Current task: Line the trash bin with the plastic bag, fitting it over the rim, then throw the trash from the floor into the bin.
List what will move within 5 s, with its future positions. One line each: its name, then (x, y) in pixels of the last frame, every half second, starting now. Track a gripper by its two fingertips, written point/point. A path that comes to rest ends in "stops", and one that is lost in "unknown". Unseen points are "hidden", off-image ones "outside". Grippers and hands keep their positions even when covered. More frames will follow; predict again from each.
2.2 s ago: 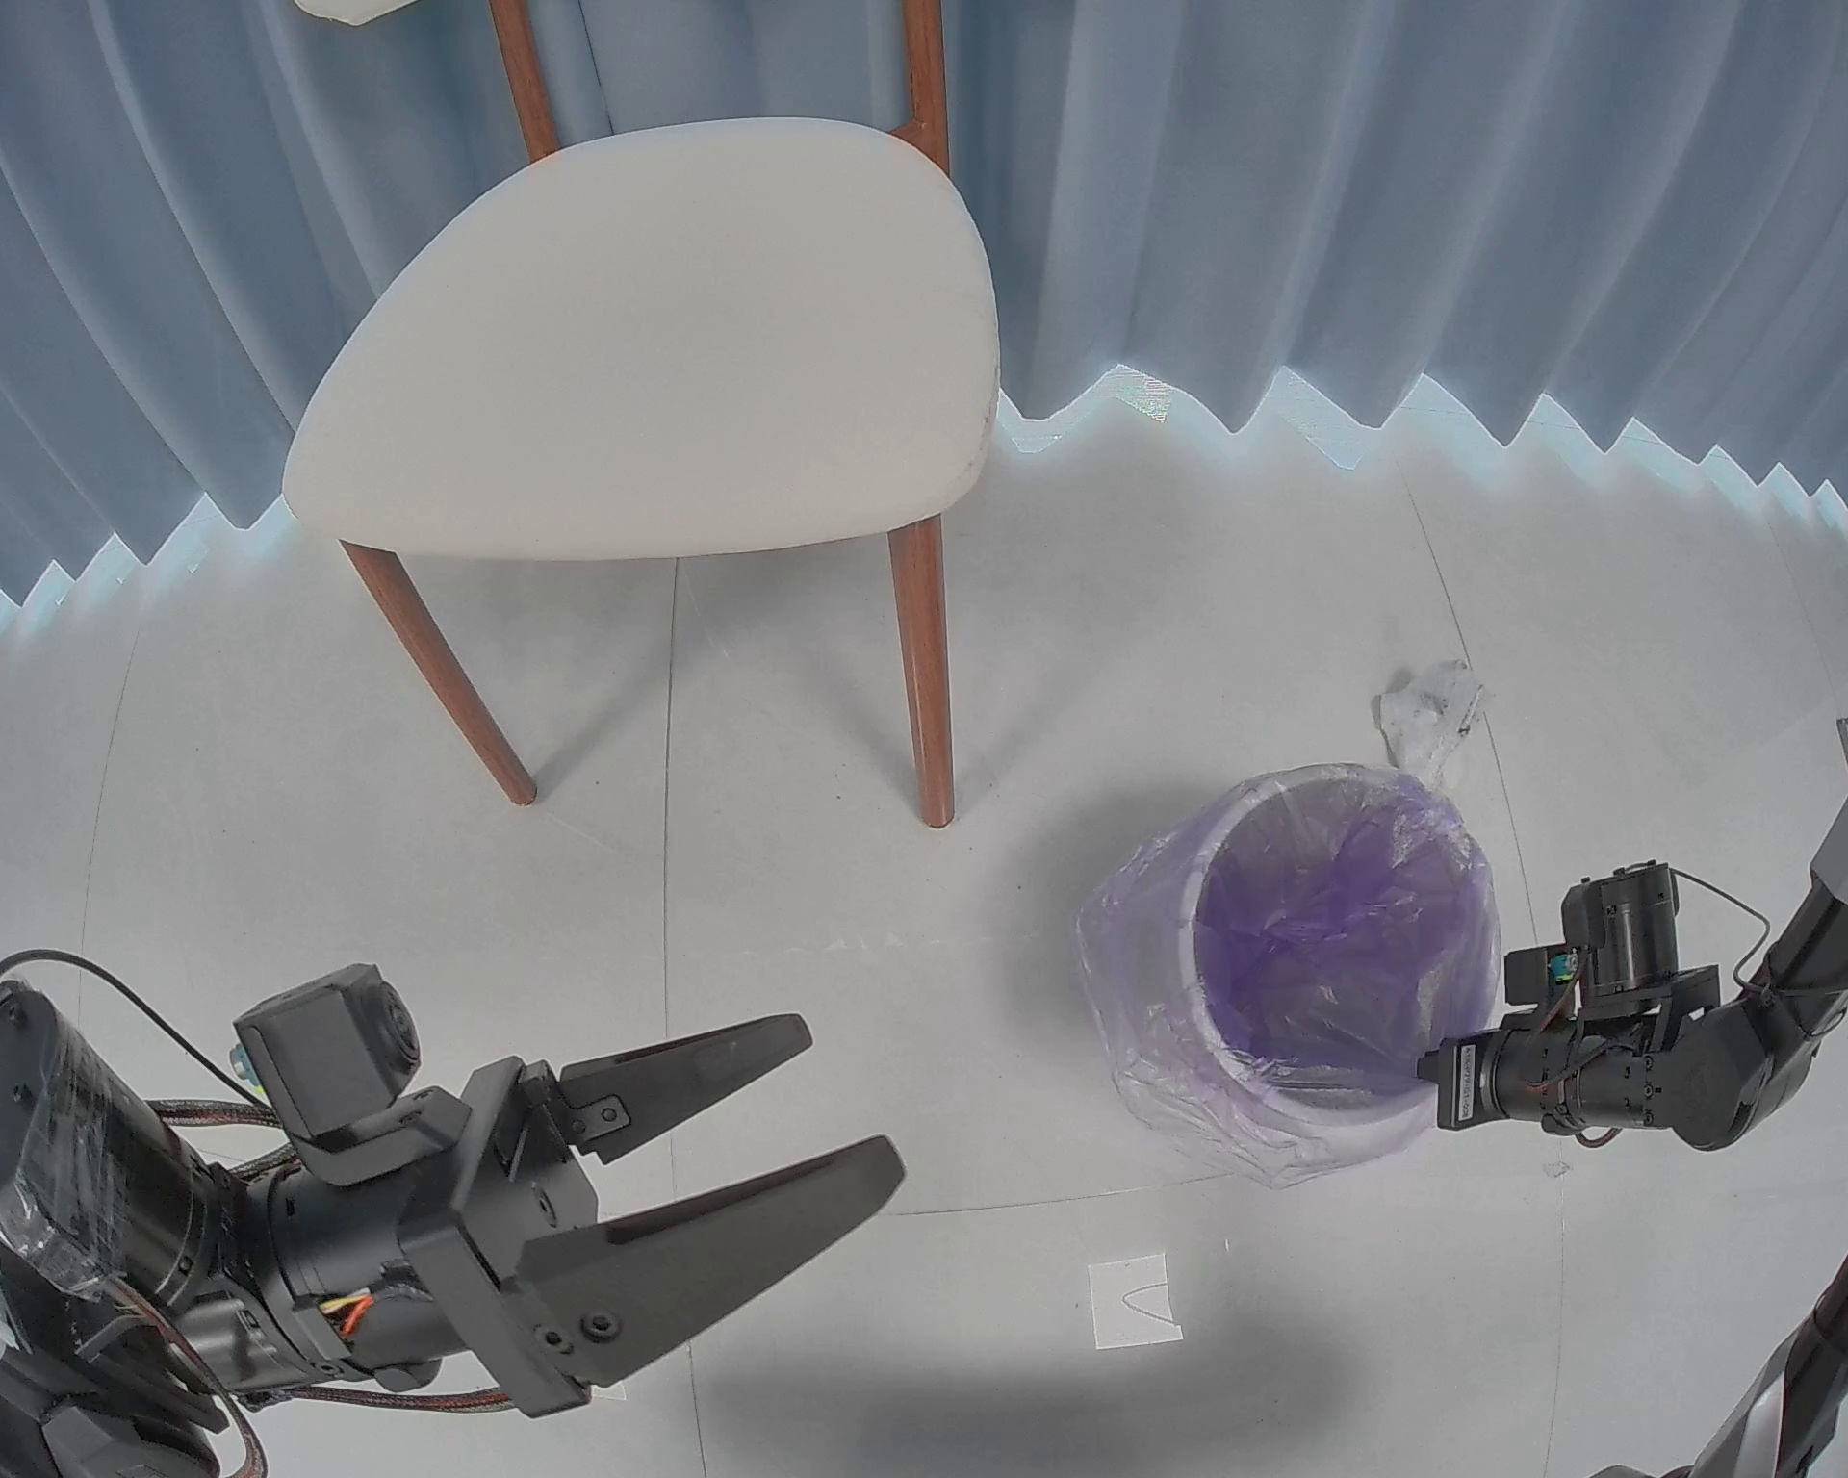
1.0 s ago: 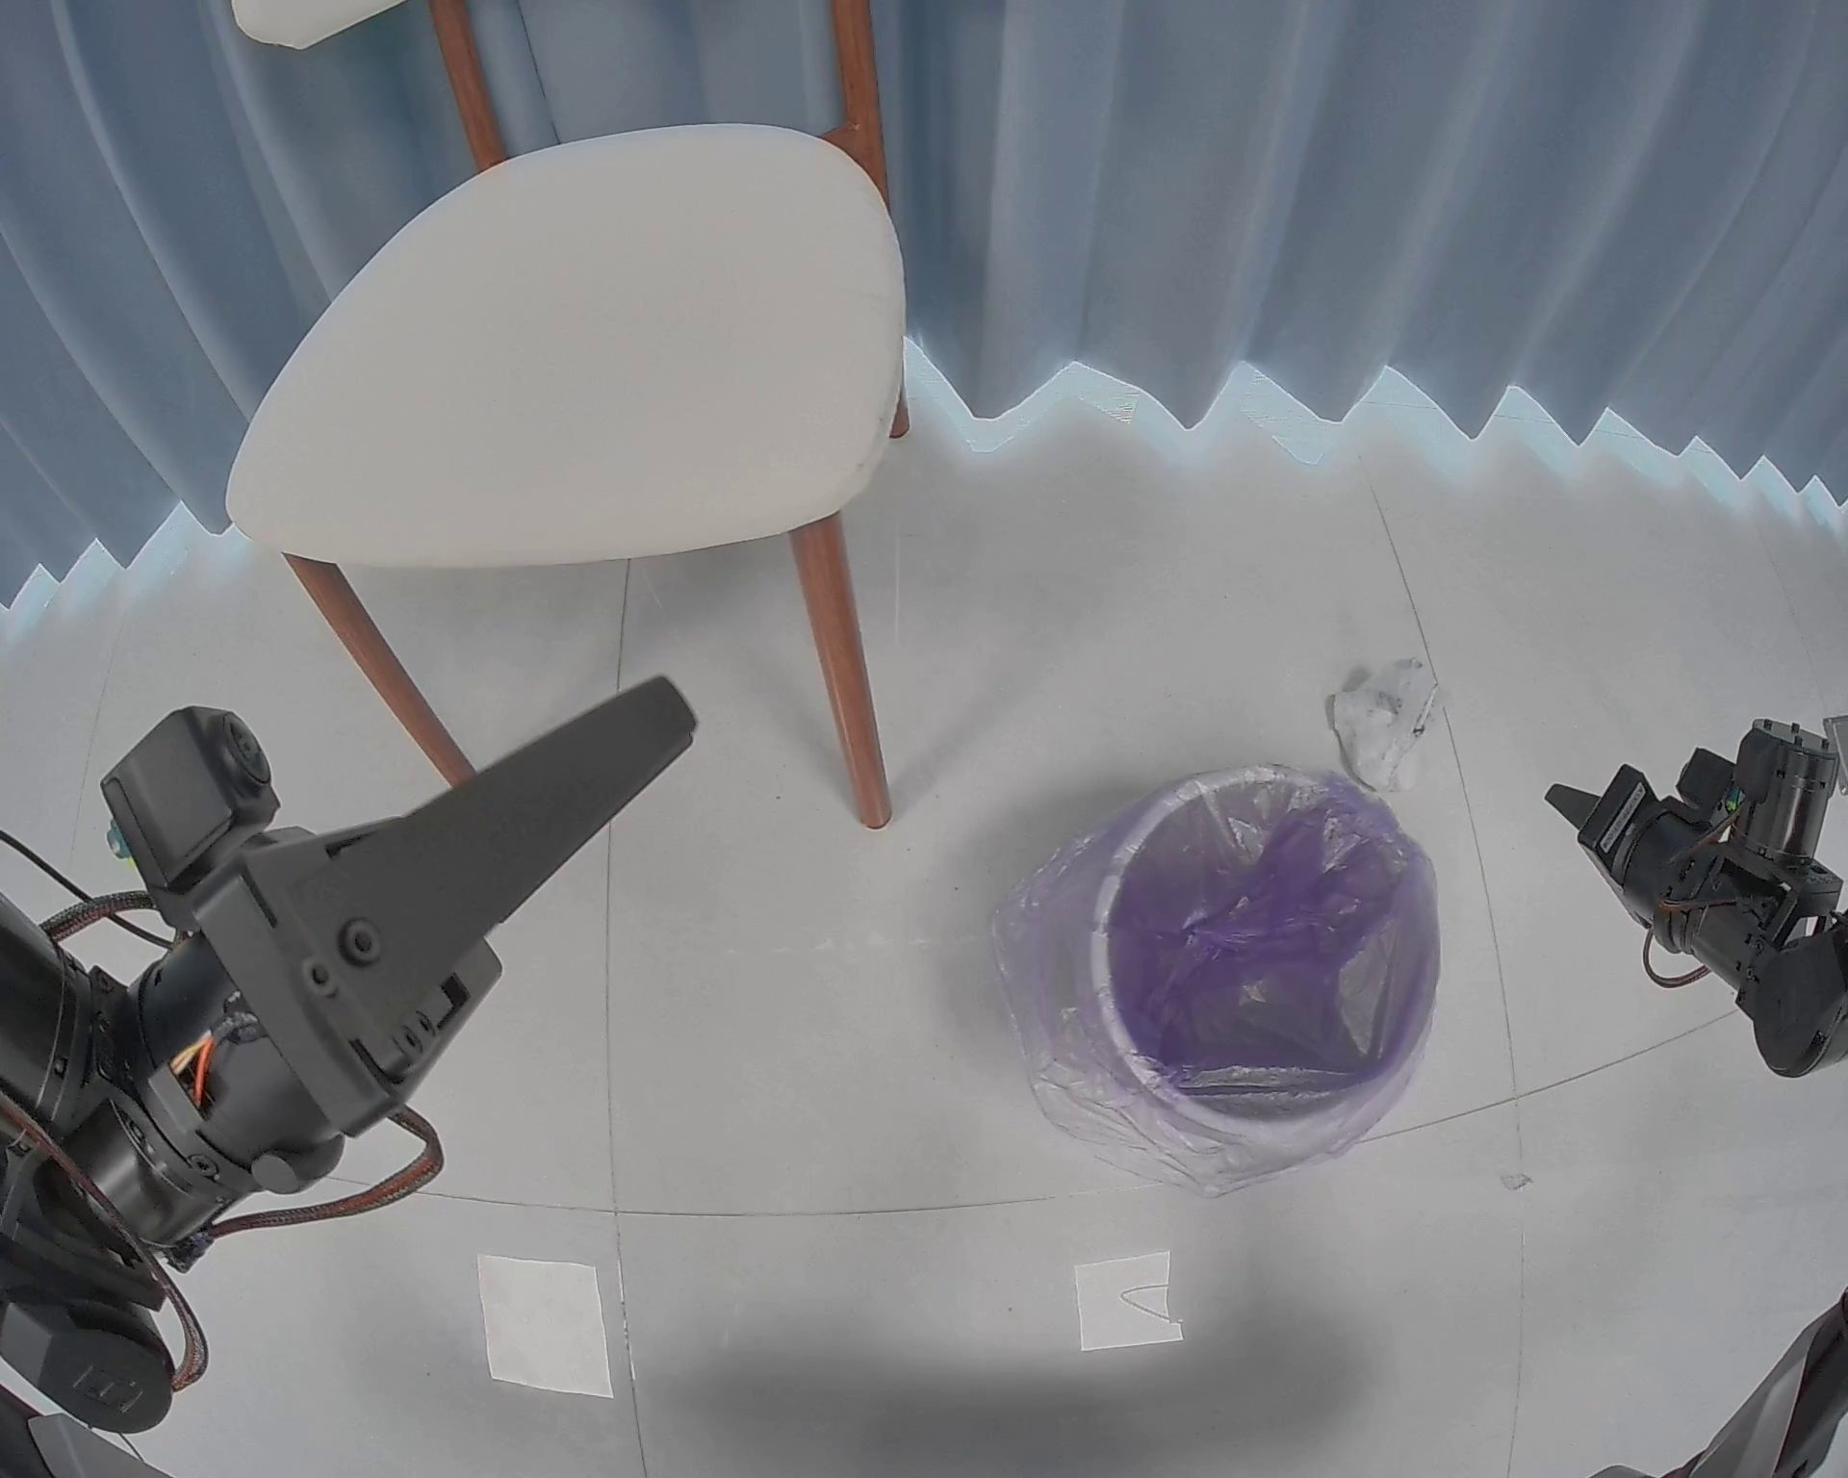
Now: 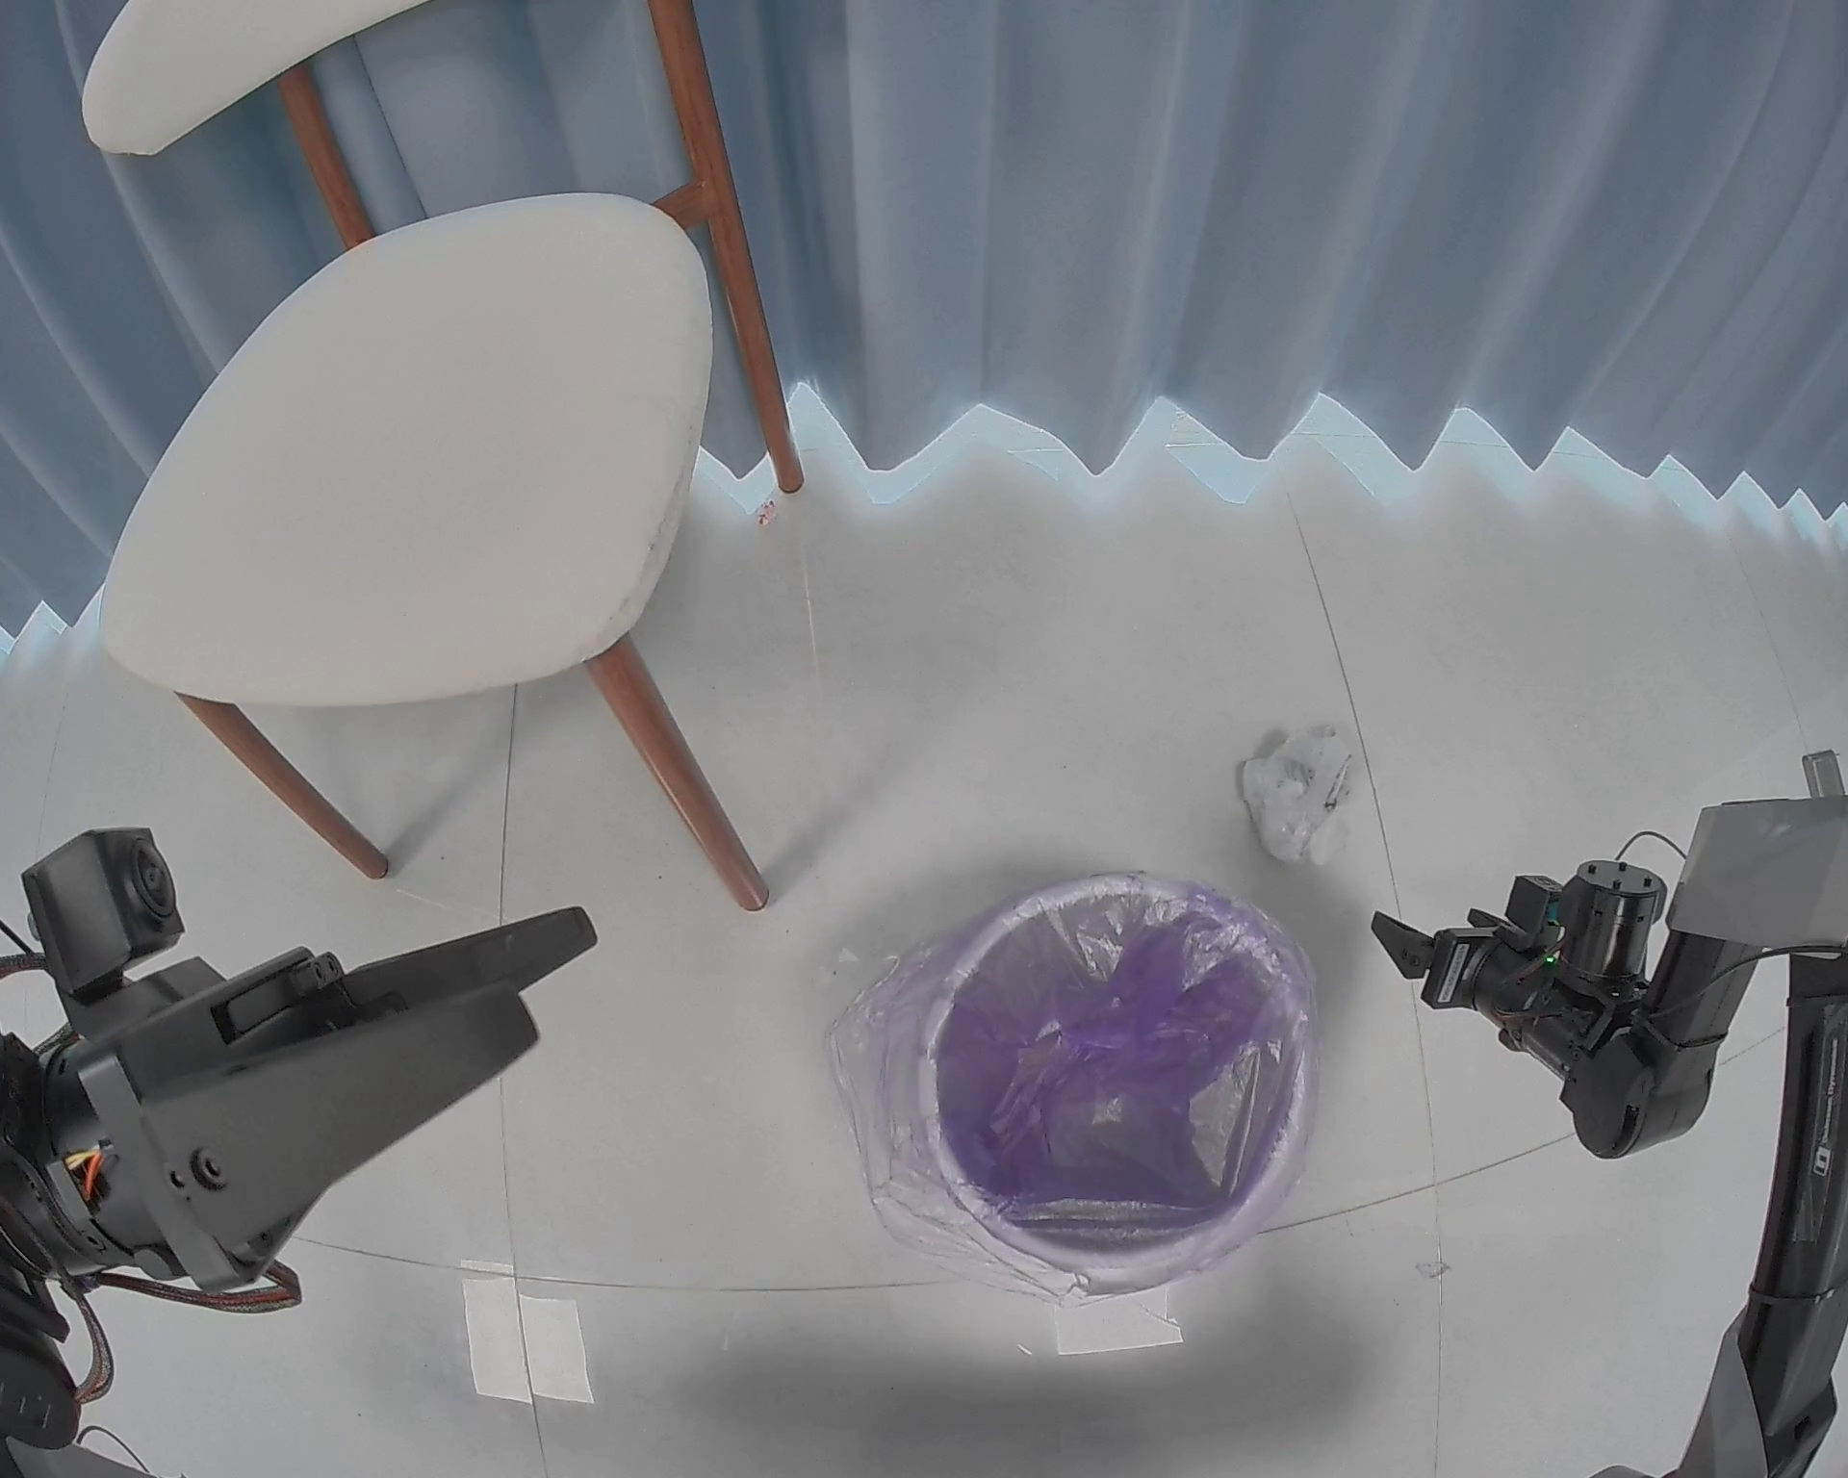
crumpled white trash: (1297, 791) (1308, 854) (1308, 860) (1308, 860) (1308, 860) (1308, 860) (1308, 860) (1308, 860) (1311, 857) stops
purple plastic bag: (1080, 1082) (1080, 1166) stops
robot's left gripper: (578, 926)/(505, 1024) (555, 895)/(455, 1002) (553, 893)/(446, 1004) (540, 883)/(418, 999) (541, 885)/(416, 1004) (543, 890)/(420, 1011) (547, 893)/(429, 1011) (549, 895)/(439, 1008) (550, 892)/(441, 1004) (561, 906)/(475, 1075) (597, 931)/(521, 1070)
robot's right gripper: (1382, 927)/(1473, 926) (1330, 865)/(1420, 866) (1315, 852)/(1403, 853) (1315, 844)/(1403, 846) (1357, 872)/(1444, 886) (1362, 893)/(1452, 907) (1337, 812)/(1425, 822) (1307, 841)/(1393, 848) (1314, 853)/(1362, 856) (1337, 852)/(1345, 853) (1343, 861)/(1350, 862)

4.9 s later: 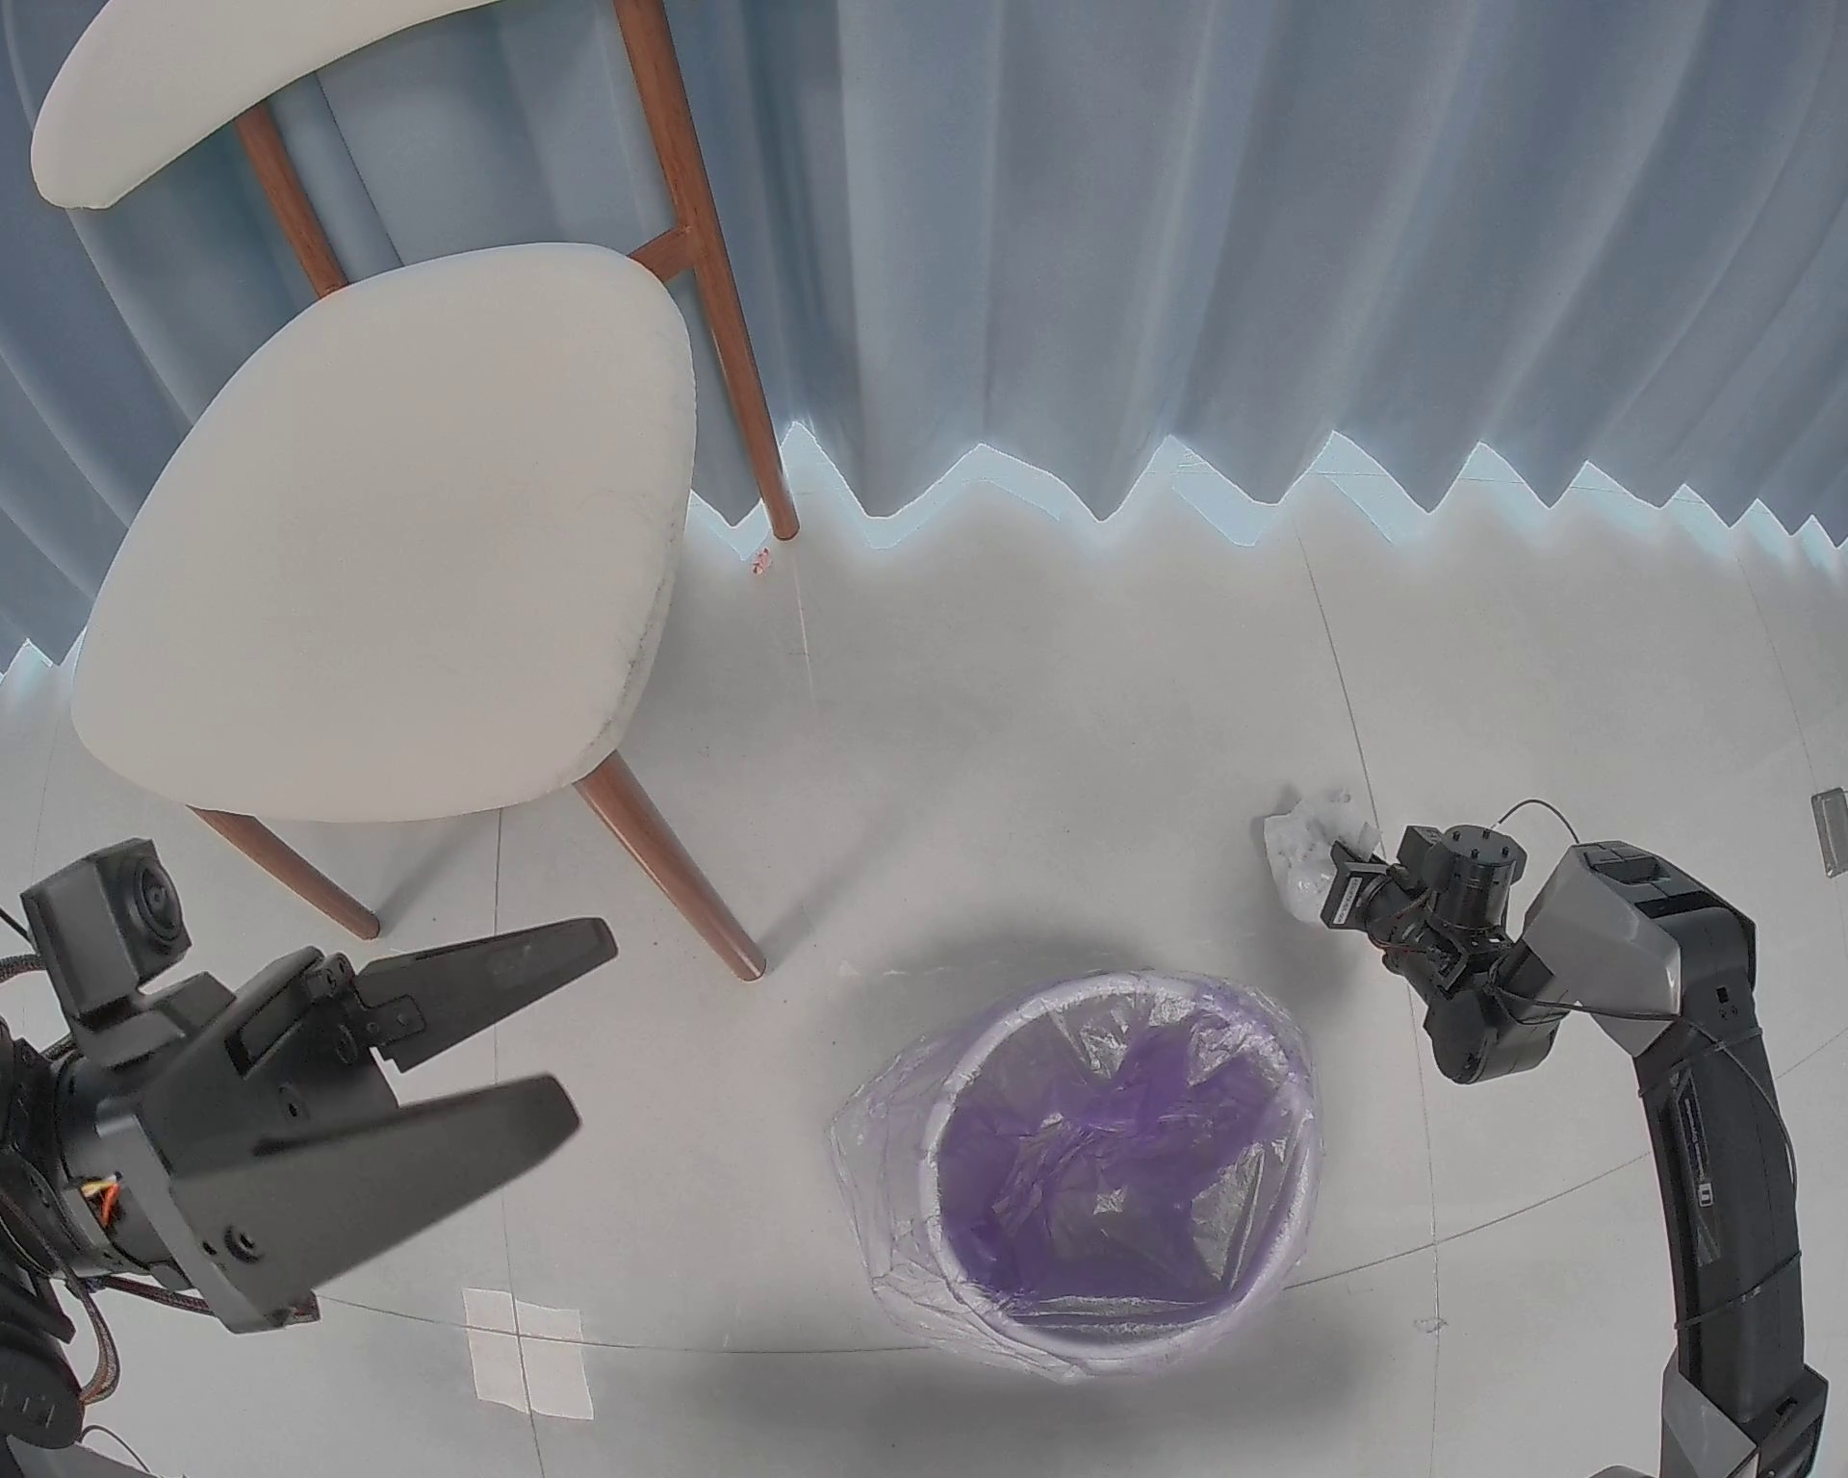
crumpled white trash: (1320, 857) (1344, 869) (1379, 885) (1411, 900) (1430, 910) (1445, 911) (1456, 900) (1467, 888) (1475, 906) (1482, 931) (1442, 957)
purple plastic bag: (1083, 1172) (1083, 1172) (1083, 1172) (1083, 1172) (1083, 1172) (1082, 1155) (1081, 1113) (1080, 1071) stops
robot's left gripper: (597, 937)/(545, 1112) (580, 907)/(485, 1039) (573, 903)/(475, 1039) (570, 932)/(463, 1090) (565, 927)/(452, 1086) (565, 912)/(445, 1057) (571, 905)/(425, 1038) (569, 908)/(424, 1046) (564, 911)/(419, 1056) (559, 918)/(412, 1069) (552, 879)/(377, 1016)
robot's right gripper: (1340, 853)/(1348, 854) (1365, 863)/(1373, 864) (1402, 881)/(1410, 882) (1434, 894)/(1443, 894) (1456, 919)/(1464, 920) (1466, 915)/(1475, 915) (1480, 905)/(1489, 905) (1487, 892)/(1496, 891) (1497, 921)/(1506, 920) (1509, 934)/(1517, 933) (1469, 955)/(1478, 953)

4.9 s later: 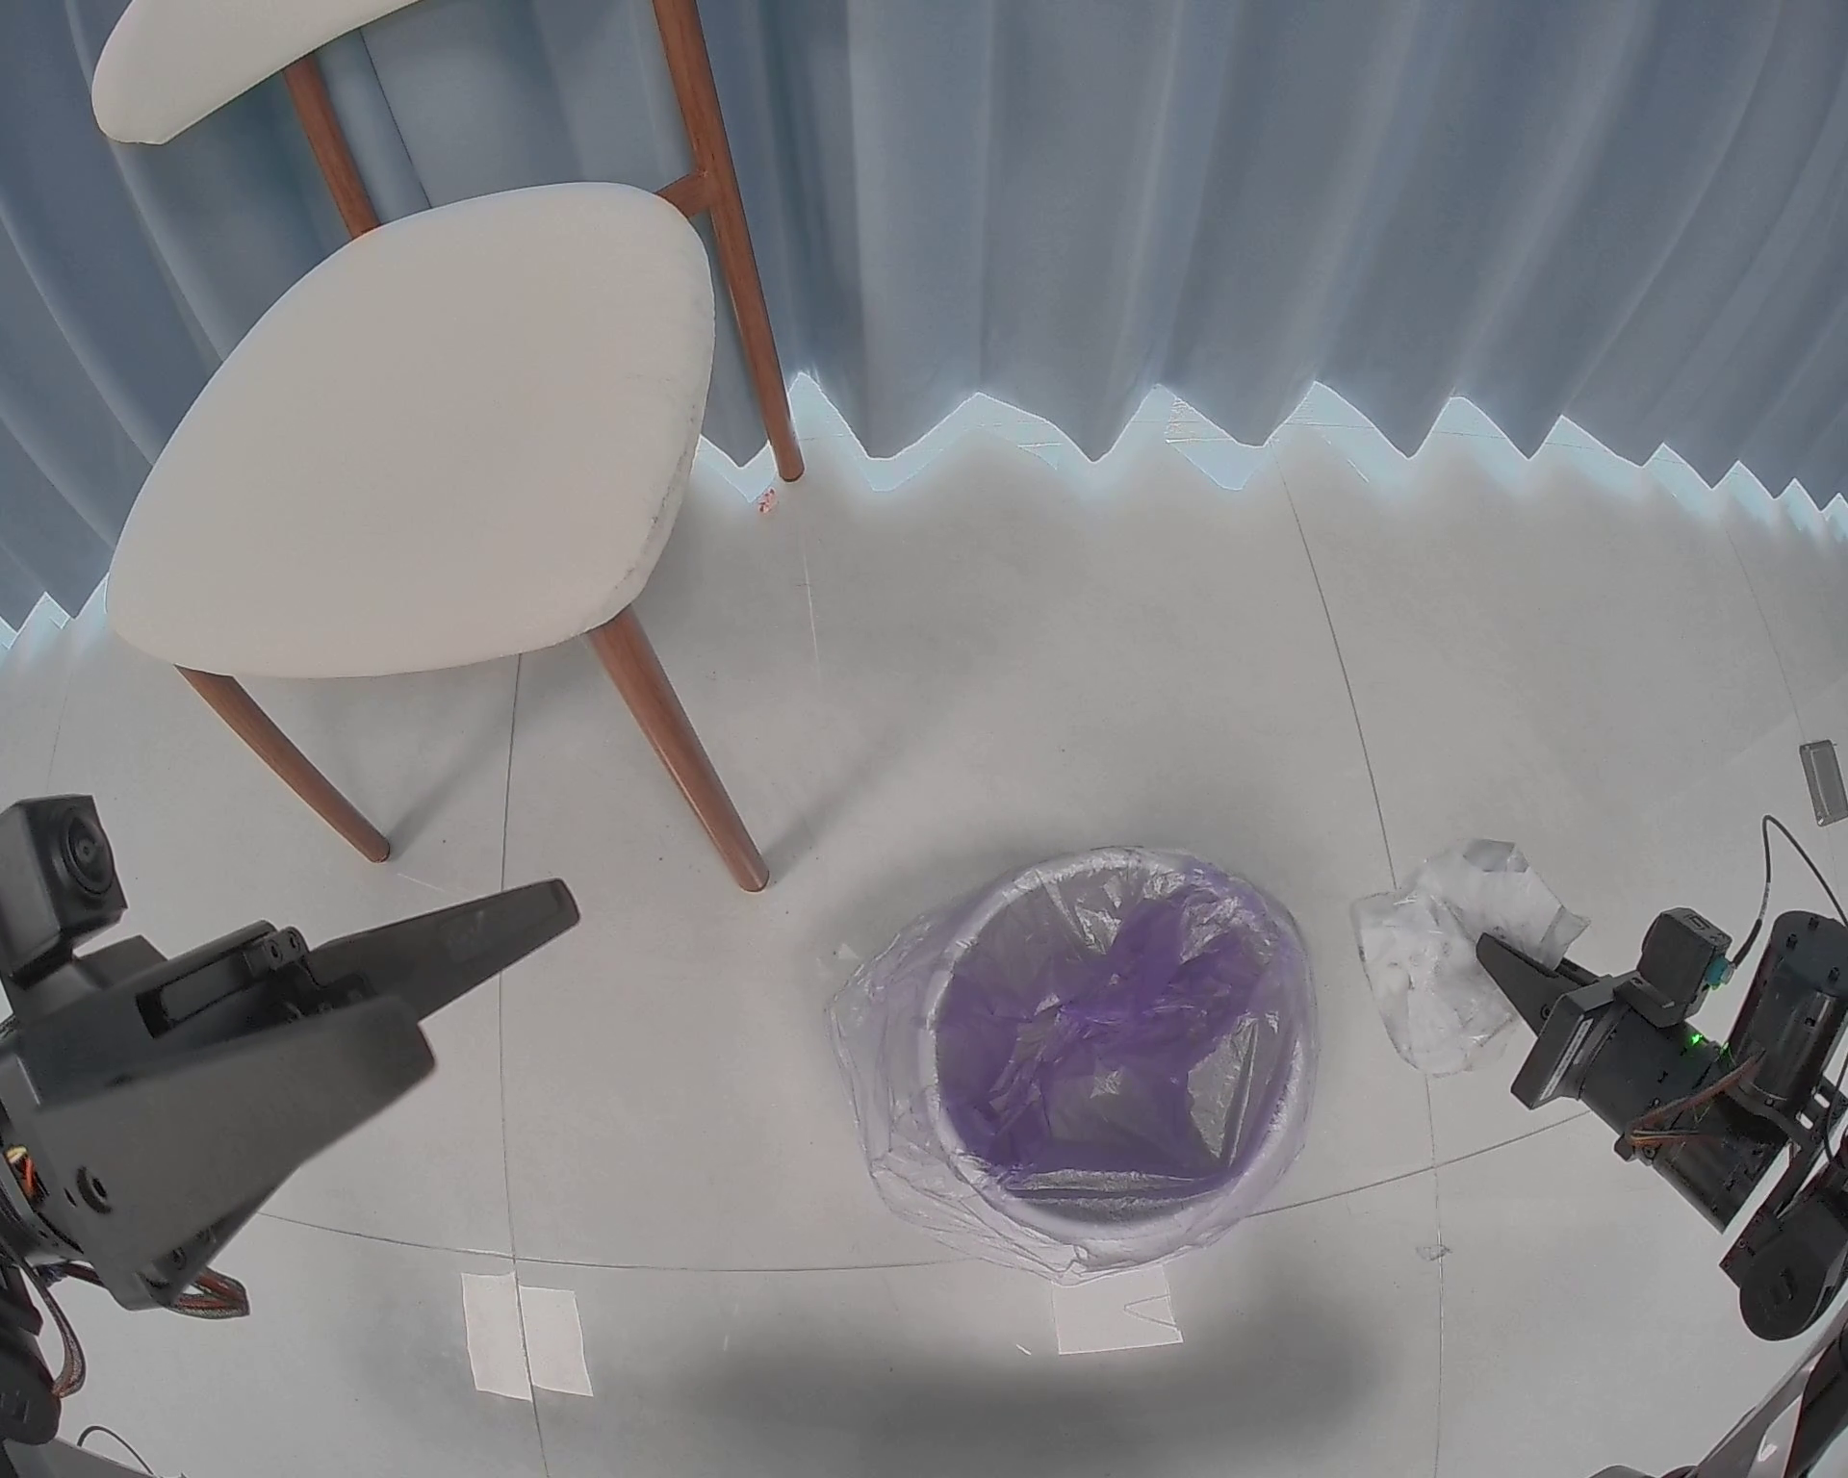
crumpled white trash: (1461, 953) (1371, 968) (1276, 973) (1151, 989) (1045, 1016) (998, 1039) (965, 1054) (932, 1068) (916, 1072) stops
purple plastic bag: (1080, 1059) (1034, 1065) (947, 1076) (907, 1088) stops
robot's left gripper: (554, 900)/(390, 1045) (532, 816)/(312, 903) (496, 788)/(294, 893) (417, 757)/(149, 879) (402, 757)/(109, 895) (401, 754)/(112, 884) (402, 744)/(120, 864) (408, 748)/(132, 867) (409, 749)/(134, 870) (410, 759)/(138, 886) (386, 754)/(97, 893)
robot's right gripper: (1487, 951)/(1496, 949) (1396, 979)/(1405, 976) (1321, 966)/(1331, 962) (1193, 976)/(1205, 972) (1080, 1018)/(1093, 1013) (1045, 1040)/(1058, 1036) (992, 1056)/(1004, 1053) (958, 1076)/(970, 1072) (898, 1077)/(1033, 1047) (931, 1041)/(1070, 1015) (1047, 1014)/(1188, 990)

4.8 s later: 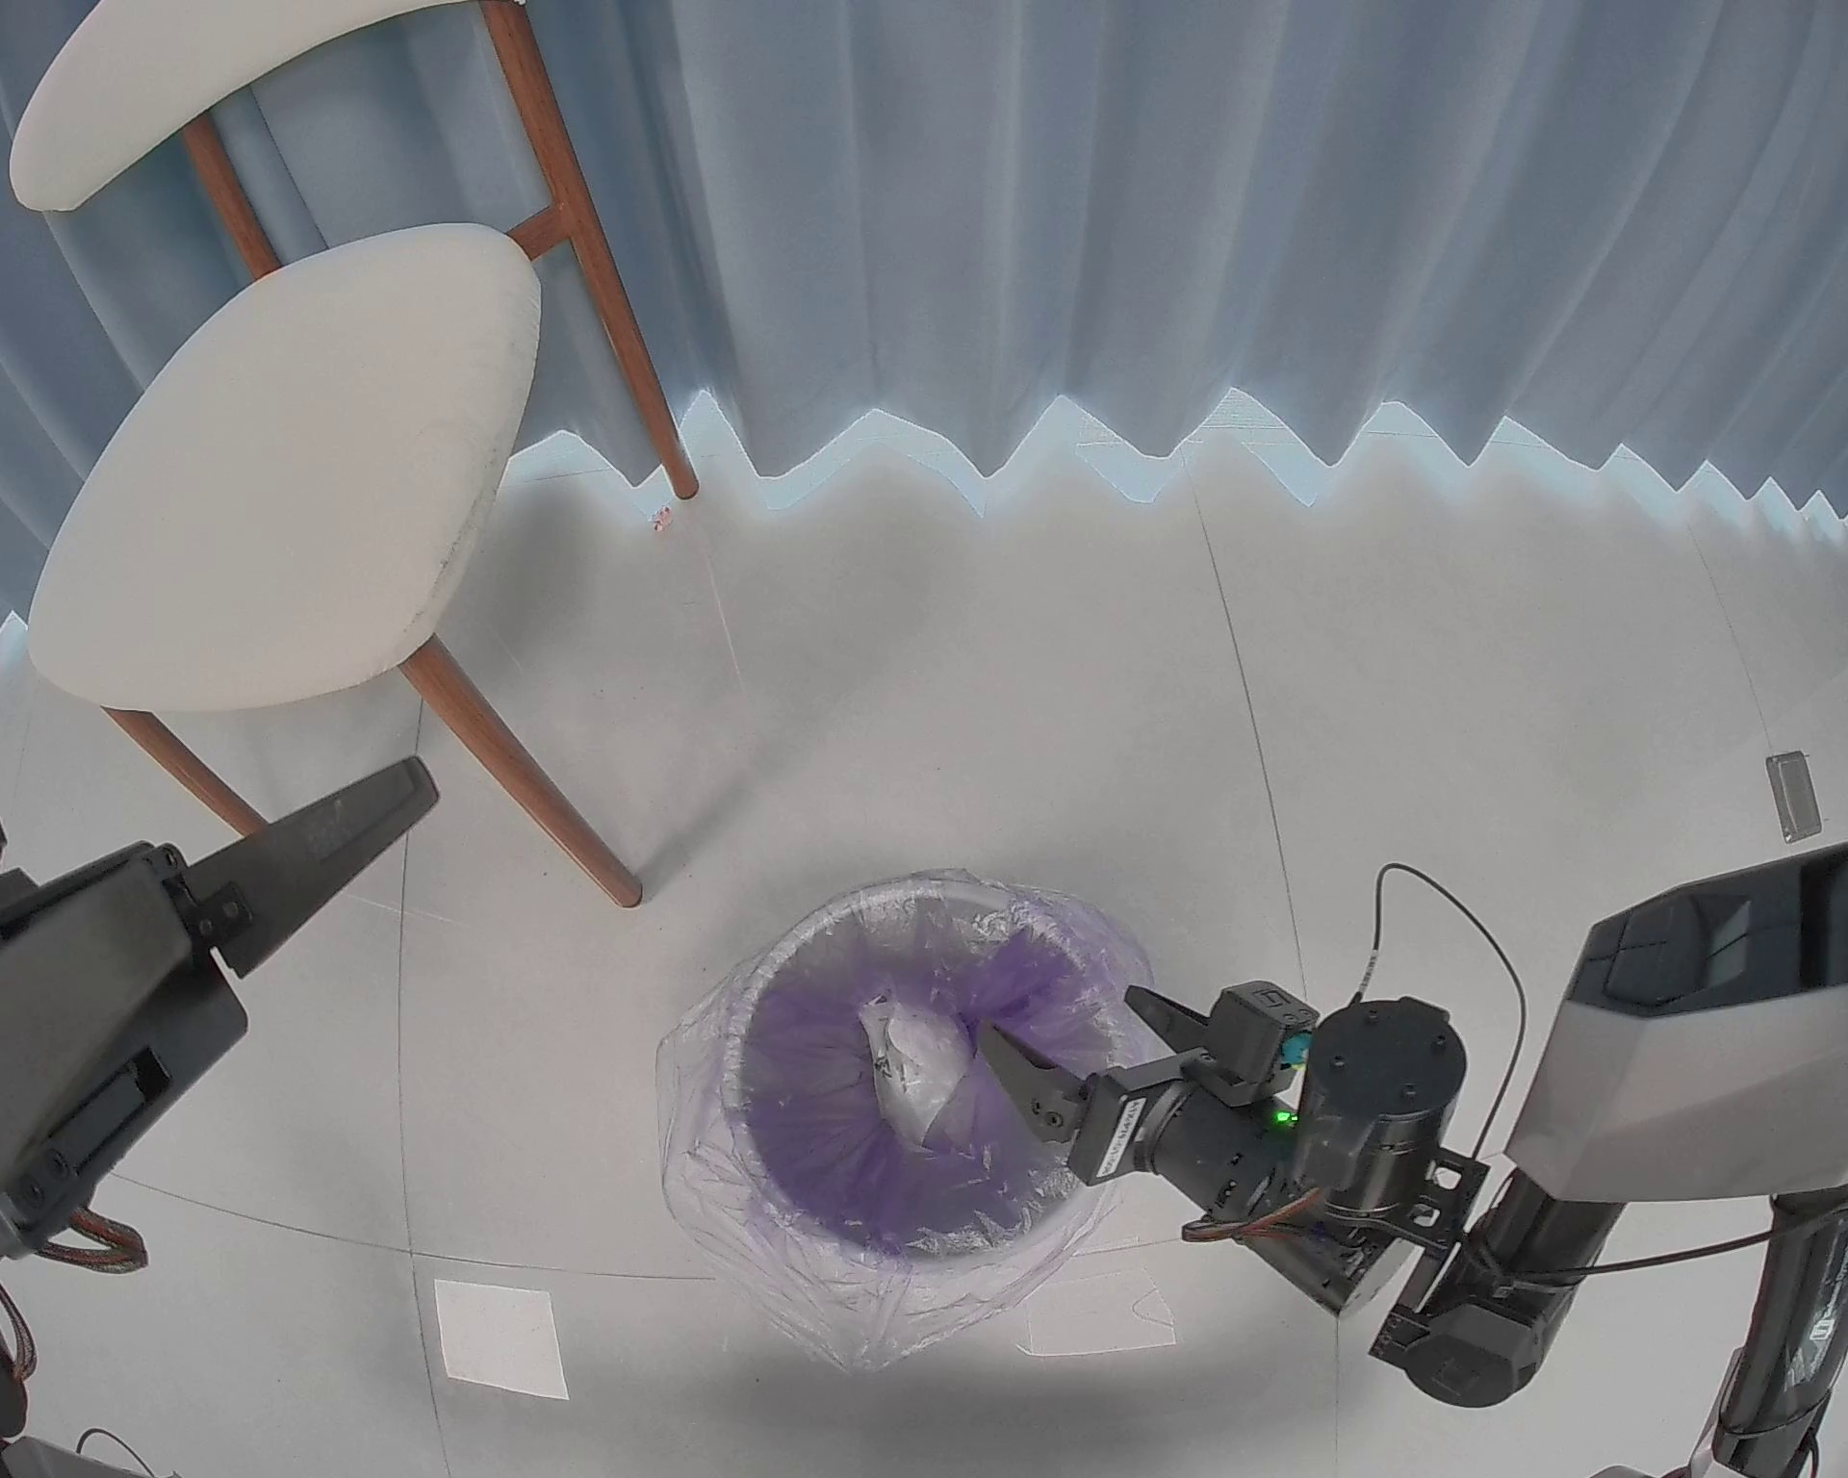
robot's left gripper: (407, 775)/(139, 913) (320, 727)/outside (182, 797)/outside (100, 826)/outside (27, 971)/outside outside outside (25, 1227)/outside (70, 1175)/(112, 1339) (88, 1237)/(208, 1288) (90, 1235)/(228, 1317)
robot's right gripper: (994, 1033)/(1135, 1006) (1123, 984)/(1261, 962) (1376, 880)/(1486, 877) (1599, 794)/(1692, 799) (1714, 778)/(1796, 791) (1799, 854)/outside (1845, 945)/outside (1778, 1159)/outside (1742, 1219)/(1831, 1162) (1749, 1223)/(1843, 1169) (1747, 1230)/(1843, 1172)

